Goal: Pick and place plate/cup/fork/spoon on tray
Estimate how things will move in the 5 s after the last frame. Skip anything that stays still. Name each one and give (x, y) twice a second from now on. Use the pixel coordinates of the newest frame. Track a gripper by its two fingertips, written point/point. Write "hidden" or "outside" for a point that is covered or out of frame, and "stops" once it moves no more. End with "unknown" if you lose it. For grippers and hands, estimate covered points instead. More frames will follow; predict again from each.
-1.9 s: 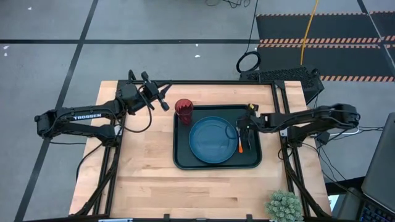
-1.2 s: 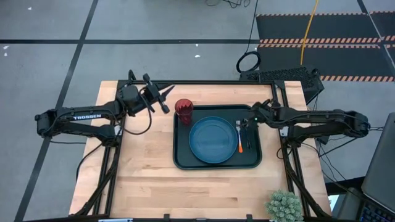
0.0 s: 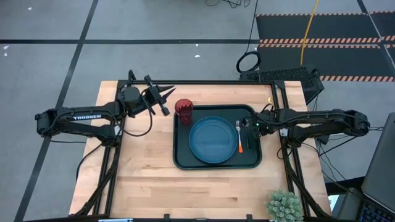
dark green tray: (217, 136) (217, 136) (215, 137) (212, 137) (209, 137) (207, 137) stops
blue plate: (214, 140) (214, 140) (212, 140) (209, 140) (206, 141) (204, 140) (202, 140) stops
red cup: (185, 111) (185, 111) (183, 111) (180, 111) (178, 110) (176, 110) (174, 110) stops
orange-handled fork: (239, 136) (239, 136) (238, 137) (235, 137) (232, 138) (230, 138) (228, 138) stops
metal spoon: (247, 131) (247, 131) (245, 132) (243, 133) (240, 134) (238, 134) (236, 134) stops
robot's left gripper: (174, 86)/(175, 88) (174, 86)/(175, 88) (174, 86)/(175, 88) (174, 86)/(175, 88) (174, 86)/(175, 88) (174, 86)/(175, 88) (174, 85)/(175, 88) (174, 85)/(175, 88) (174, 85)/(175, 88) (167, 93)/(168, 95) (165, 109)/(165, 111)
robot's right gripper: (262, 130)/(265, 128) (260, 136)/(263, 135) (257, 137)/(260, 136) (253, 137)/(256, 137) (251, 139)/(254, 139) (249, 140)/(252, 139) (247, 137)/(250, 136) (246, 136)/(248, 135) (246, 135)/(249, 133) (244, 128)/(246, 126) (235, 123)/(235, 120)

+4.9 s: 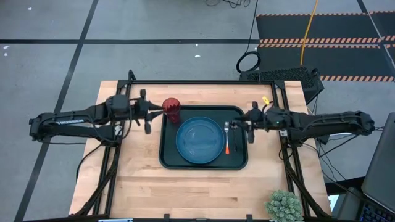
robot's left gripper: (166, 108)/(167, 110) (154, 114)/(154, 116) (154, 121)/(155, 123) (155, 125)/(155, 127) stops
robot's right gripper: (233, 121)/(234, 118) (244, 128)/(244, 124) (246, 129)/(246, 126) (246, 133)/(246, 130) (246, 138)/(246, 134) (247, 138)/(246, 134) stops

